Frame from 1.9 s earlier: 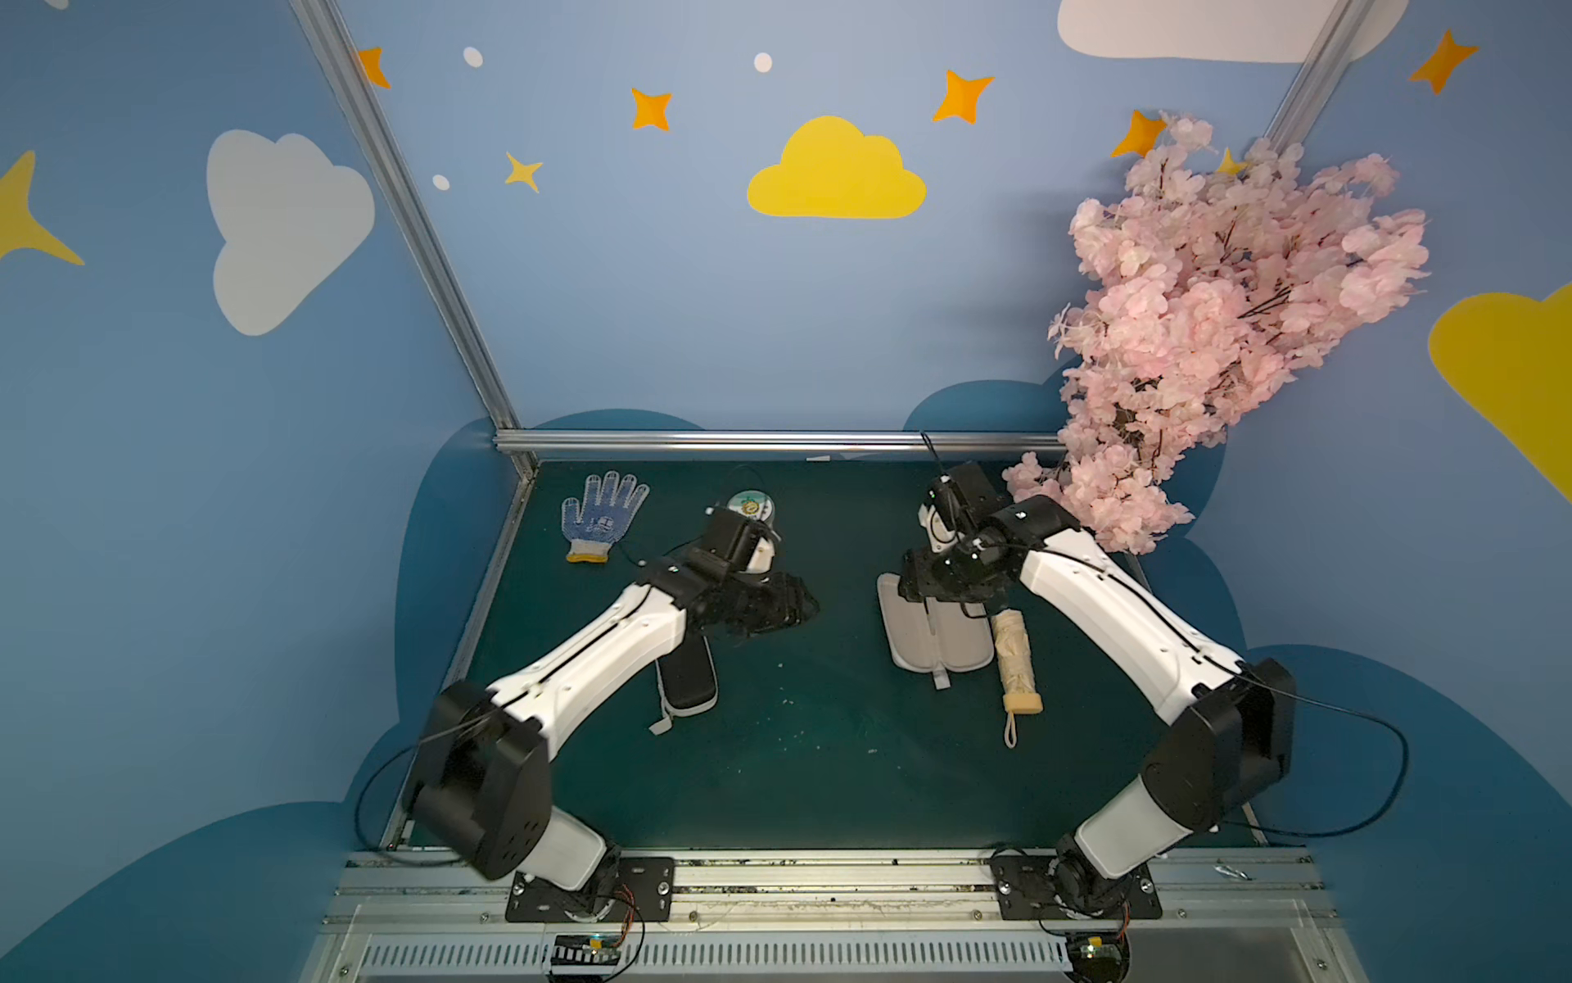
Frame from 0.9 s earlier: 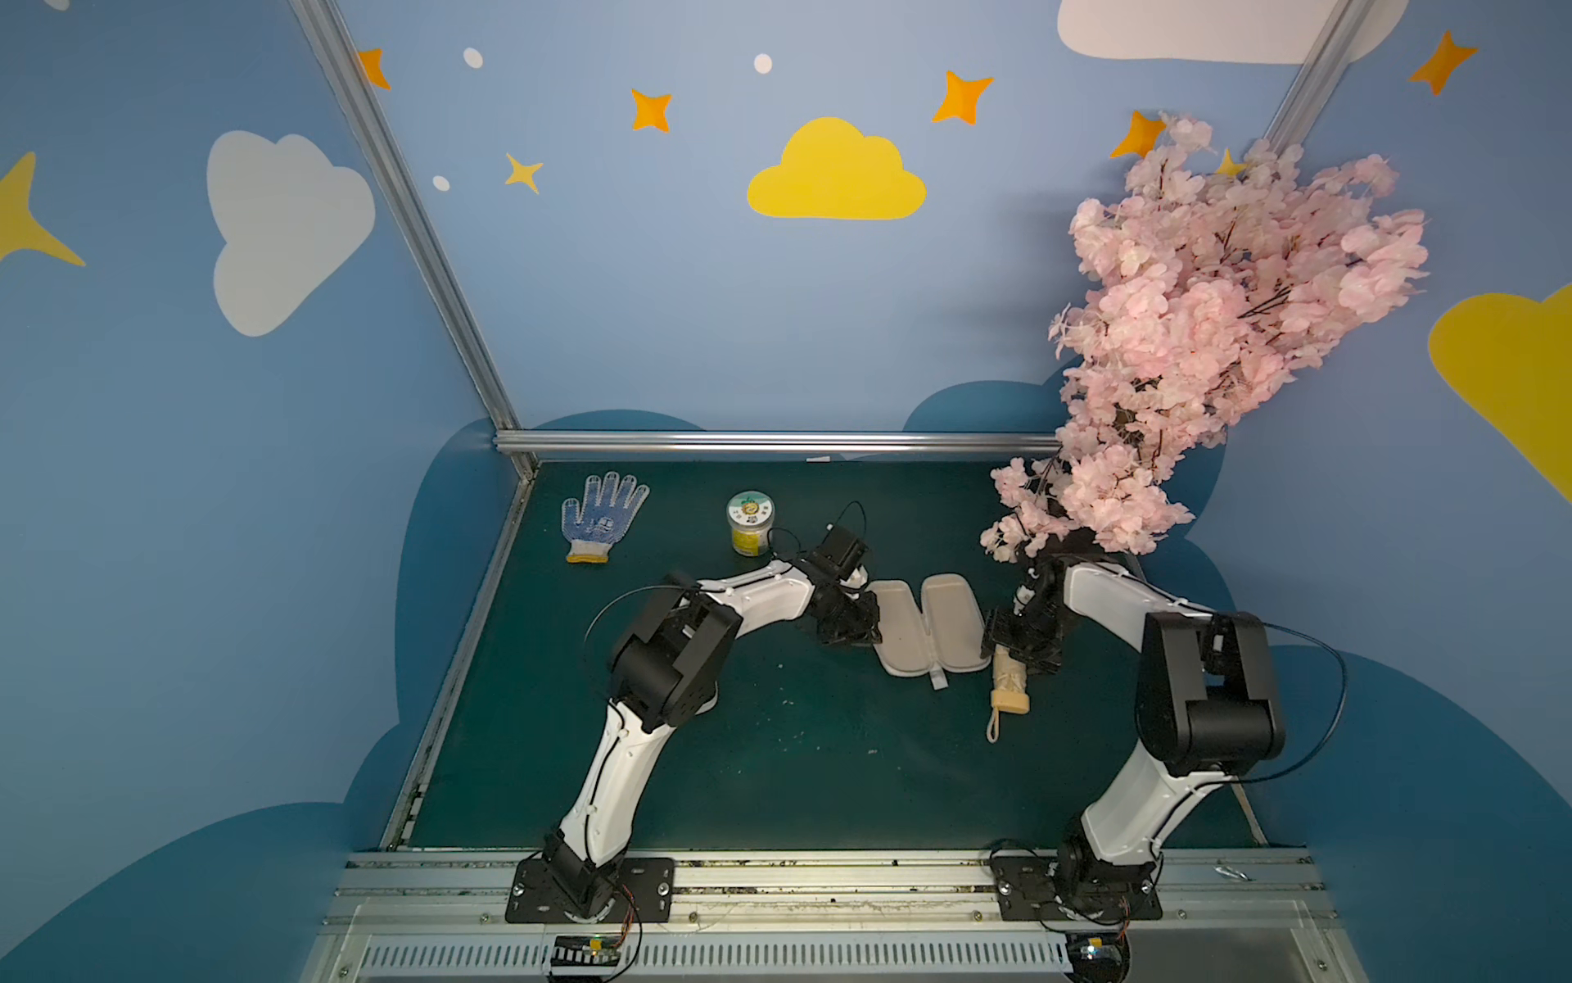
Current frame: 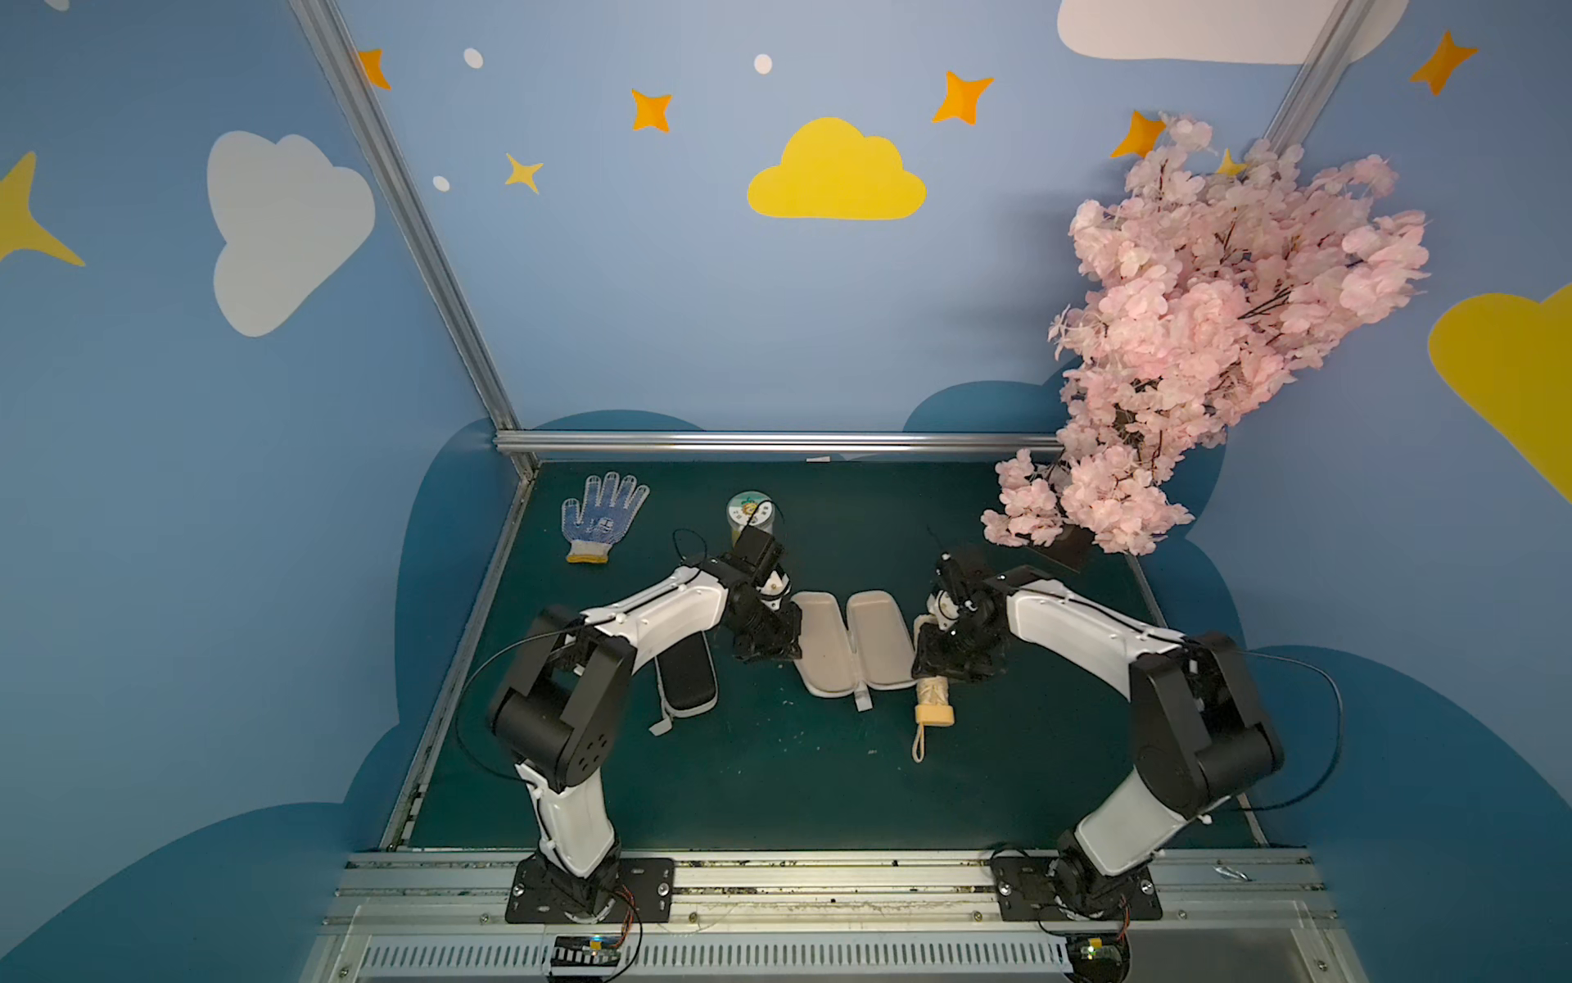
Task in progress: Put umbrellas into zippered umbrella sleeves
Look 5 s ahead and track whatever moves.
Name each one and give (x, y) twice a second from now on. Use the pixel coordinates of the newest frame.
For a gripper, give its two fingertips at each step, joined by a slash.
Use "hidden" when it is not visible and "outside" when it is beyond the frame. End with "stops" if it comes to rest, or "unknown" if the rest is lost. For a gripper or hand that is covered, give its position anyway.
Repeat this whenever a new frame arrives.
lavender zippered umbrella sleeve: (852, 644) (823, 646) (811, 649) (791, 661) (806, 666) (818, 664) (818, 664) (820, 676) stops
beige folded umbrella: (931, 673) (914, 686) (904, 681) (914, 686) (924, 673) (845, 654) (838, 651) (857, 609) (850, 633) (843, 657) (840, 674)
left gripper: (801, 656)/(796, 659) (769, 664)/(764, 666) (757, 666)/(752, 668) (739, 668)/(734, 671) (754, 666)/(749, 668) (769, 668)/(764, 671) (769, 671)/(764, 673) stops
right gripper: (916, 668)/(948, 673) (894, 676)/(931, 678) (887, 676)/(921, 681) (897, 678)/(931, 683) (906, 661)/(938, 664) (828, 646)/(862, 646) (820, 641)/(855, 641) (838, 609)/(872, 609) (829, 636)/(865, 639) (821, 663)/(858, 669) (819, 680)/(857, 686)

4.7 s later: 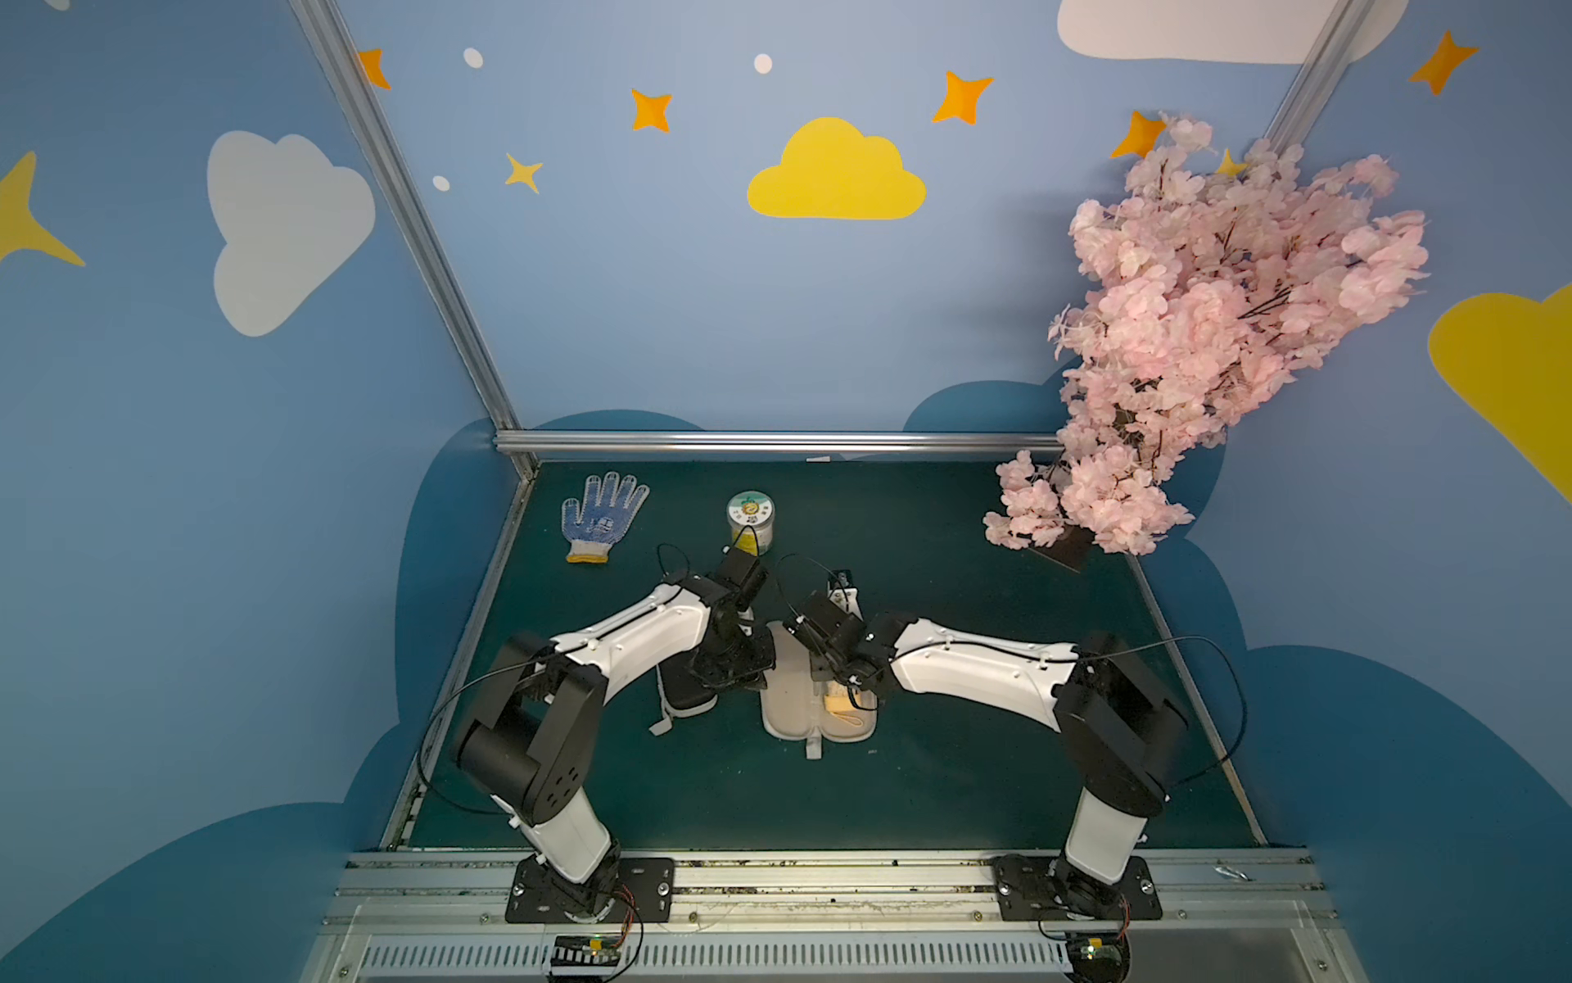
left gripper: (766, 683)/(761, 686) (762, 682)/(757, 684) (762, 678)/(752, 684) (787, 661)/(764, 674) (800, 628)/(771, 642) (787, 620)/(760, 636) (829, 646)/(799, 664) (865, 662)/(834, 676) (860, 669)/(831, 683) (830, 656)/(806, 675) (829, 666)/(808, 684)
right gripper: (818, 673)/(855, 681) (819, 684)/(858, 690) (832, 669)/(869, 676) (856, 640)/(885, 650) (873, 649)/(897, 660) (885, 654)/(907, 666) (883, 655)/(904, 667) (879, 658)/(901, 671) (862, 662)/(889, 676) (842, 664)/(869, 679) (838, 666)/(865, 681)

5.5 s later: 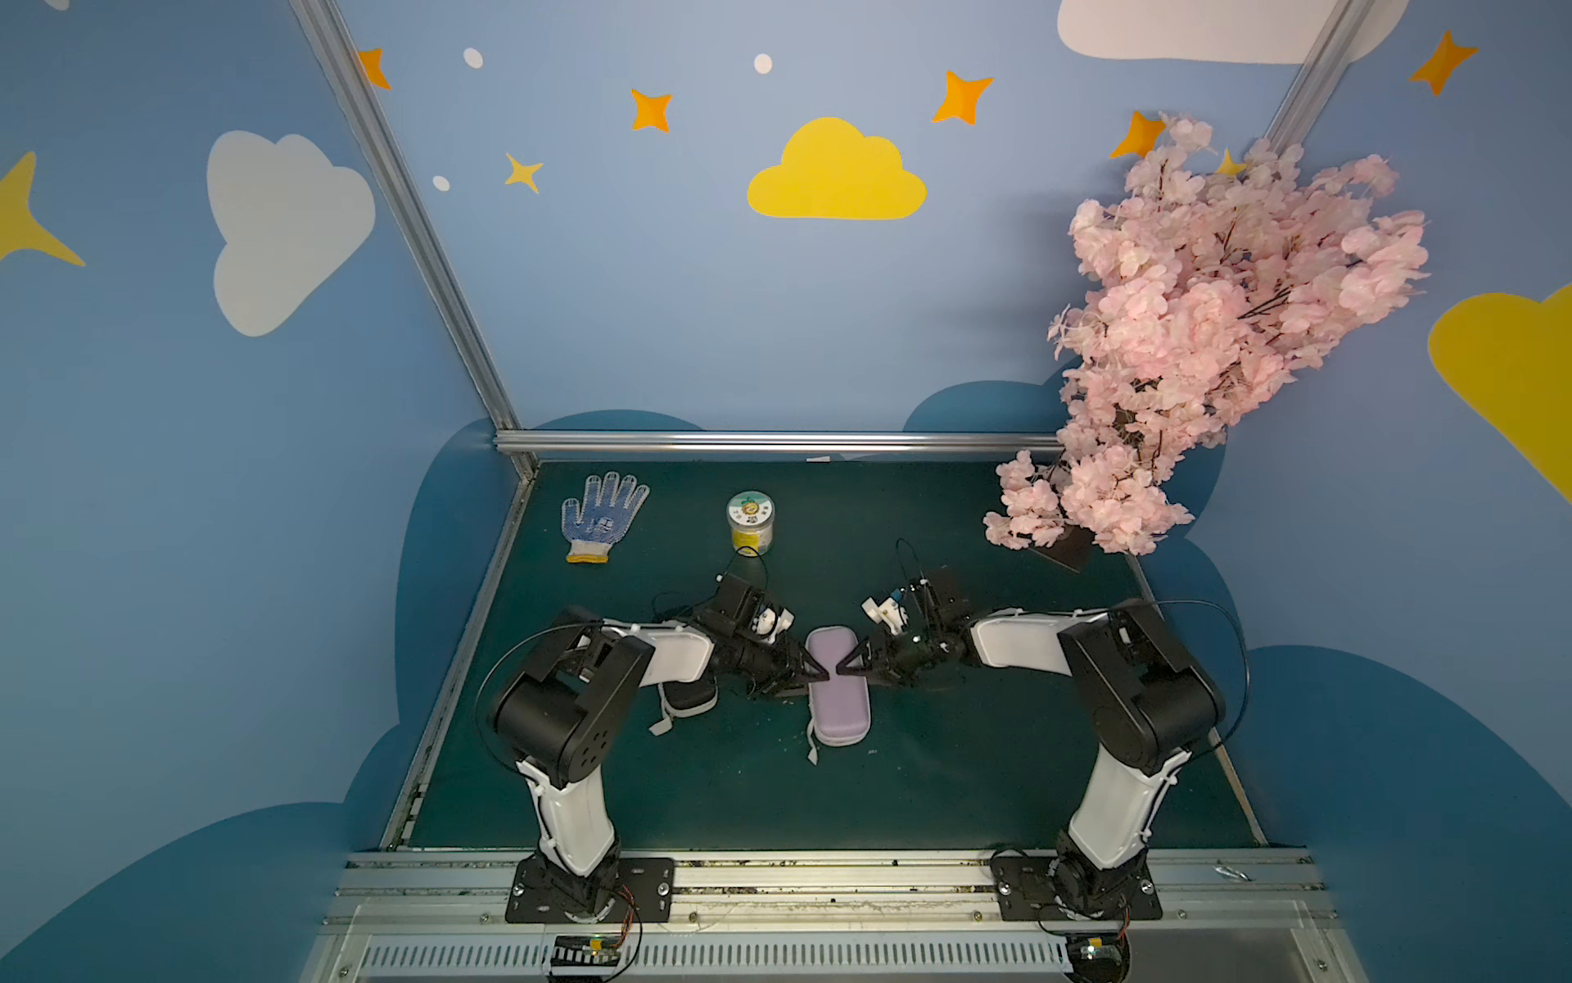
lavender zippered umbrella sleeve: (838, 686) (833, 683) (833, 660) (837, 637) (845, 632) (847, 622) (840, 597) (830, 600) (823, 620) (837, 633) (844, 629)
left gripper: (828, 676)/(811, 693) (824, 666)/(803, 694) (833, 652)/(811, 679) (840, 636)/(822, 658) (845, 632)/(828, 650) (846, 626)/(830, 643) (842, 612)/(828, 630) (830, 623)/(816, 625) (816, 642)/(803, 627) (821, 635)/(814, 627) (824, 620)/(820, 622)
right gripper: (835, 668)/(862, 683) (832, 665)/(860, 682) (836, 644)/(858, 663) (840, 620)/(859, 641) (844, 598)/(860, 619) (845, 575)/(860, 596) (845, 550)/(860, 574) (869, 535)/(886, 560) (894, 541)/(914, 564) (859, 604)/(877, 617) (849, 629)/(865, 639)

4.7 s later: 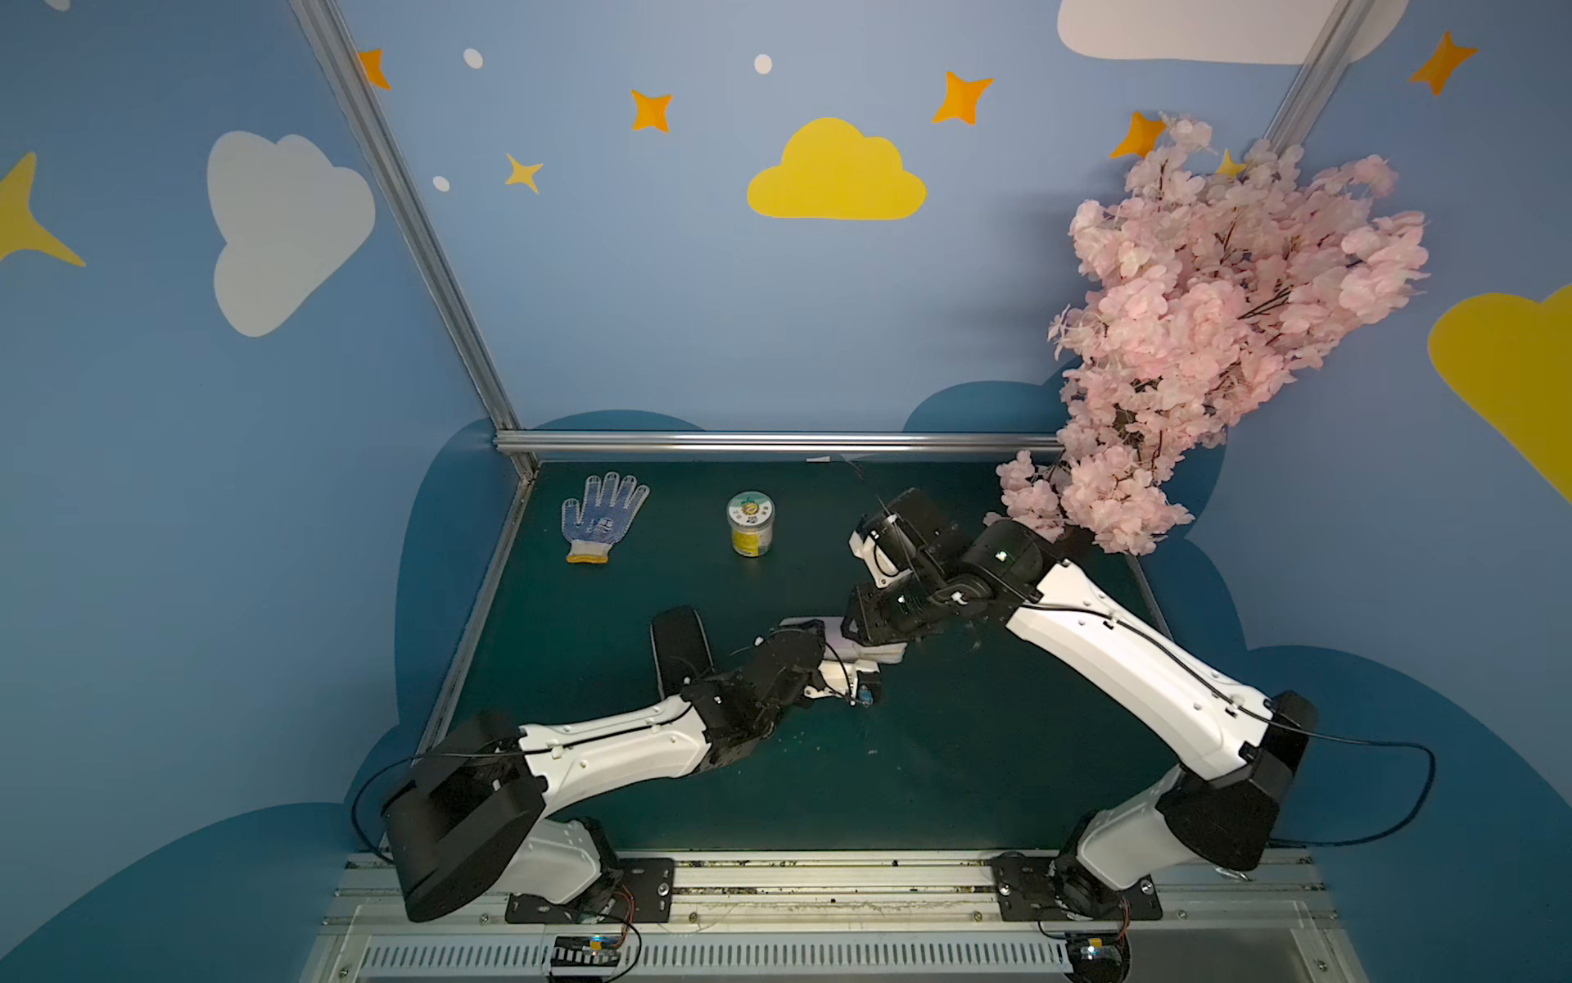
lavender zippered umbrella sleeve: (842, 639) (845, 623) (848, 607) (844, 597) (827, 595) (828, 576) (837, 569) (835, 578) (820, 617) (816, 627) (811, 631)
left gripper: (823, 632)/(818, 627) (826, 612)/(822, 618) (828, 592)/(826, 610) (824, 580)/(822, 605) (804, 582)/(803, 606) (803, 563)/(802, 589) (811, 556)/(809, 582) (808, 568)/(806, 592) (793, 600)/(793, 622) (791, 612)/(791, 632) (788, 617)/(788, 636)
right gripper: (845, 629)/(862, 639) (853, 629)/(868, 639) (860, 629)/(873, 639) (867, 627)/(879, 637) (877, 618)/(888, 626) (886, 611)/(896, 620) (883, 607)/(893, 616) (897, 602)/(904, 612) (921, 597)/(928, 619) (882, 641)/(889, 649) (868, 643)/(875, 650)

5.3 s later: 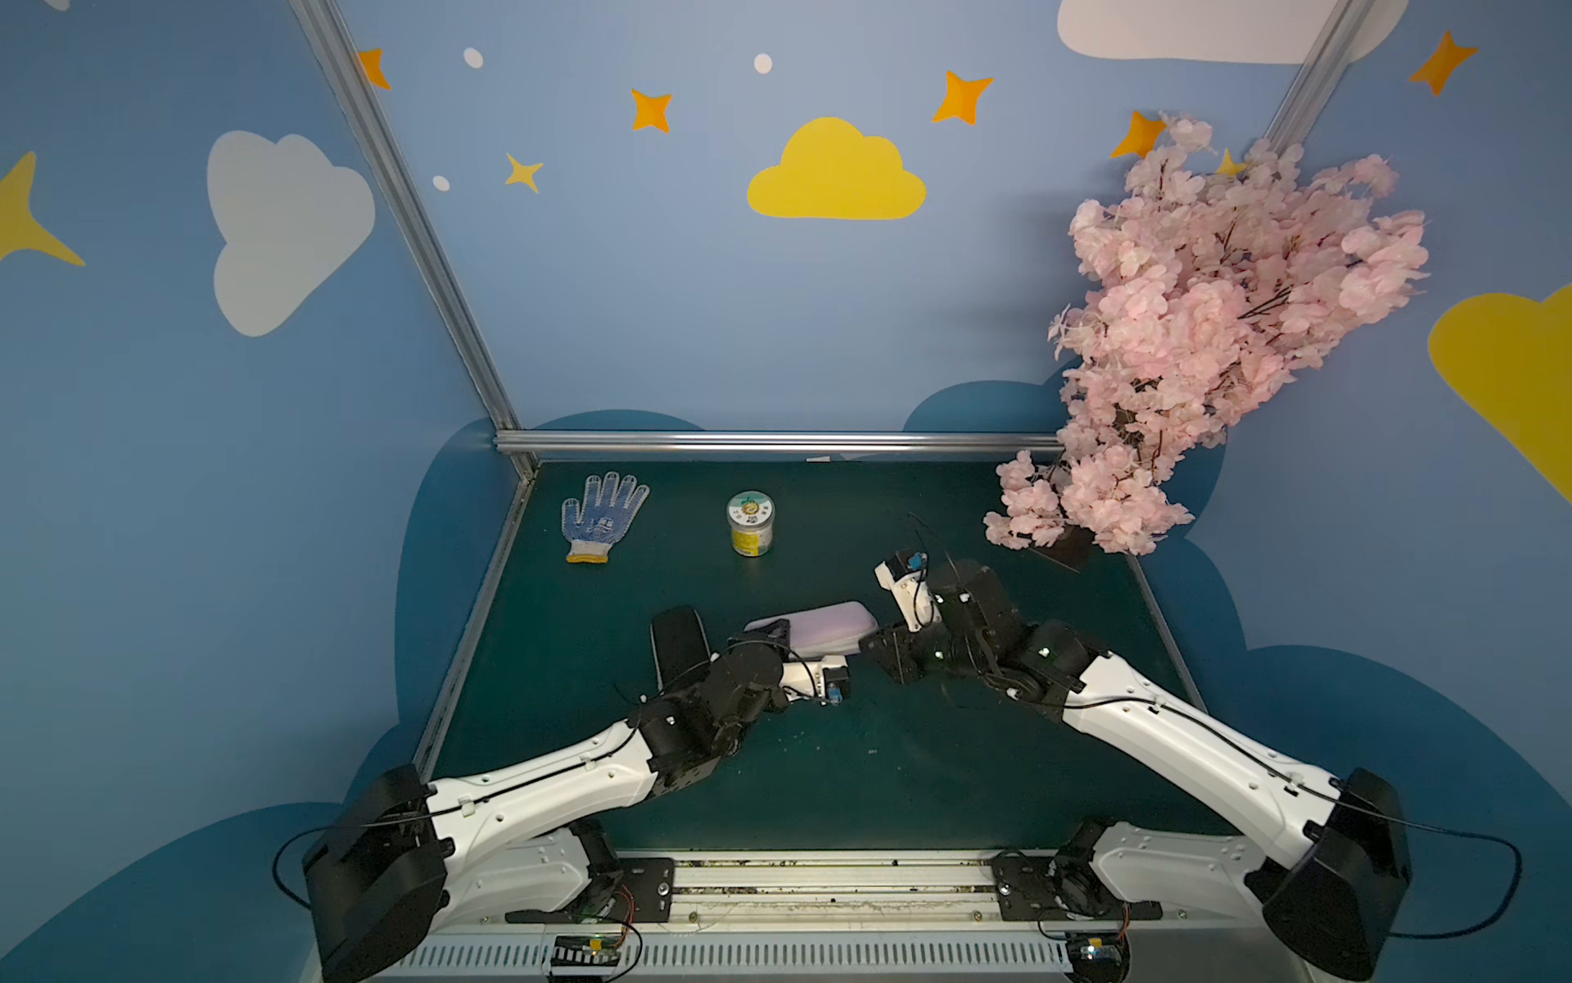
left gripper: (786, 619)/(786, 639) (784, 621)/(784, 641) (784, 628)/(782, 638) (786, 636)/(779, 633) (790, 646)/(779, 635) (793, 656)/(779, 641) (793, 659)/(779, 644) (793, 659)/(779, 644) (793, 660)/(779, 645) (796, 657)/(781, 646) (799, 649)/(785, 645)
right gripper: (860, 644)/(867, 651) (856, 642)/(863, 649) (872, 633)/(879, 642) (893, 623)/(900, 633) (888, 612)/(897, 623) (871, 605)/(879, 618) stops

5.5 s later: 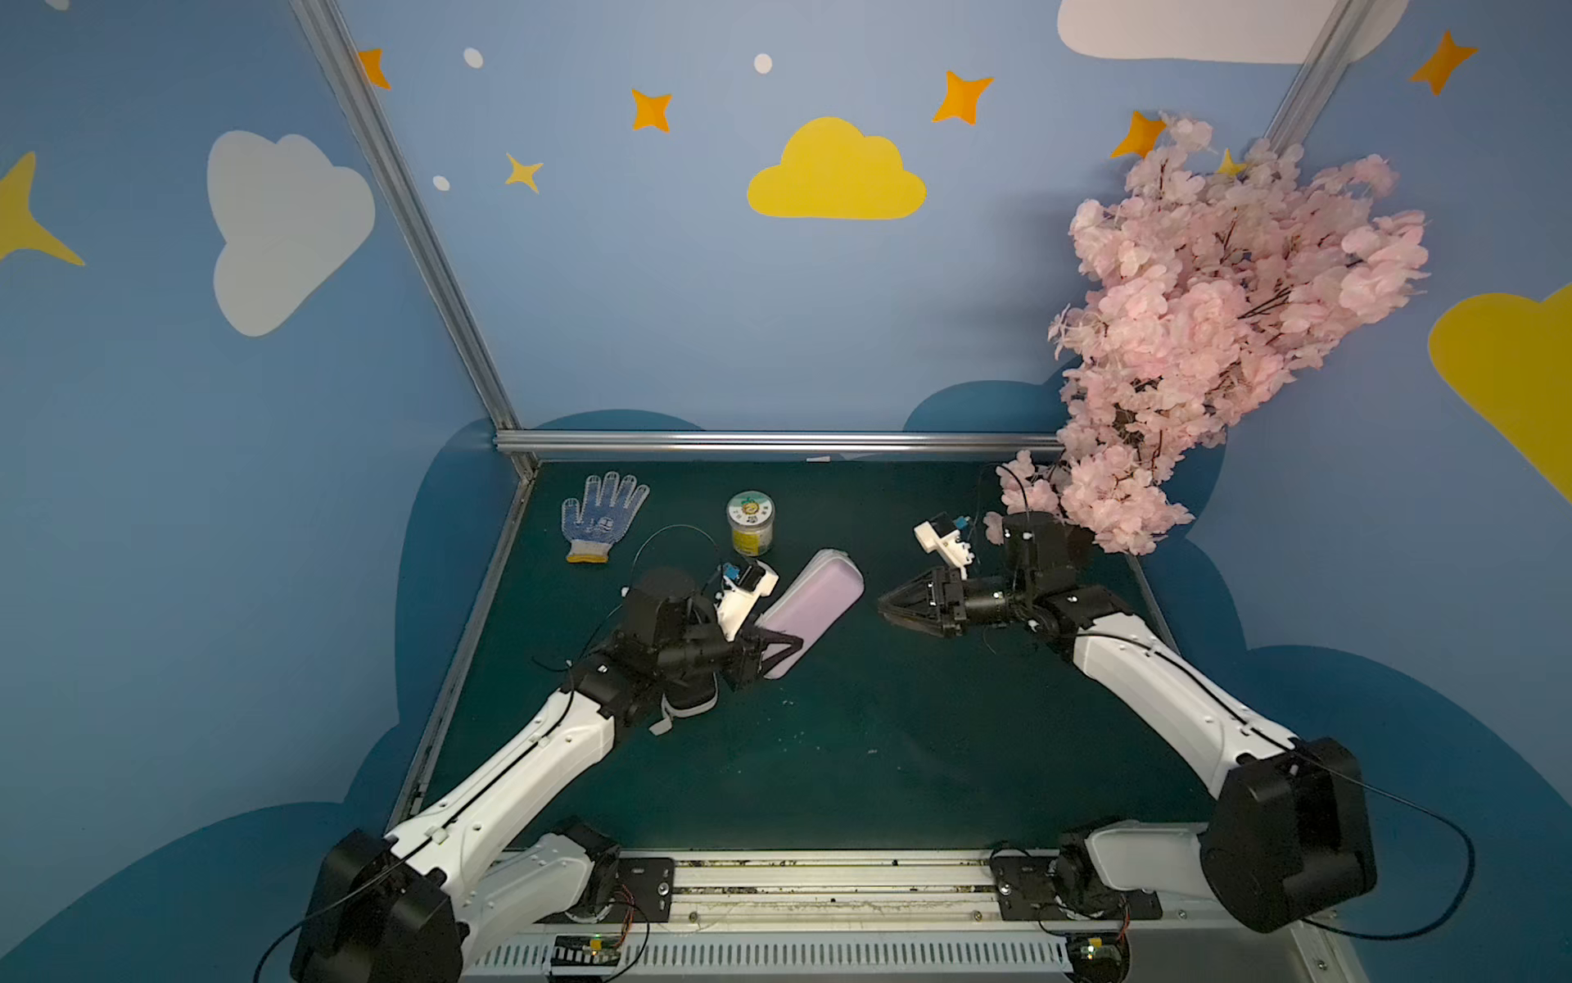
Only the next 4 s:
lavender zippered umbrella sleeve: (806, 614) (818, 610) (822, 614) (815, 633) (819, 648) (826, 663) (822, 668) (816, 671) (802, 672)
left gripper: (803, 641)/(789, 644) (820, 635)/(805, 644) (830, 633)/(816, 646) (828, 636)/(816, 652) (831, 641)/(818, 659) (834, 648)/(822, 665) (835, 658)/(820, 669) (835, 668)/(816, 673) (810, 699)/(784, 693)
right gripper: (877, 602)/(887, 617) (852, 584)/(867, 601) (835, 582)/(852, 601) (829, 605)/(846, 622) (829, 620)/(845, 636) (830, 634)/(845, 649) (842, 620)/(856, 633) (857, 600)/(869, 609) (869, 623)/(879, 637)

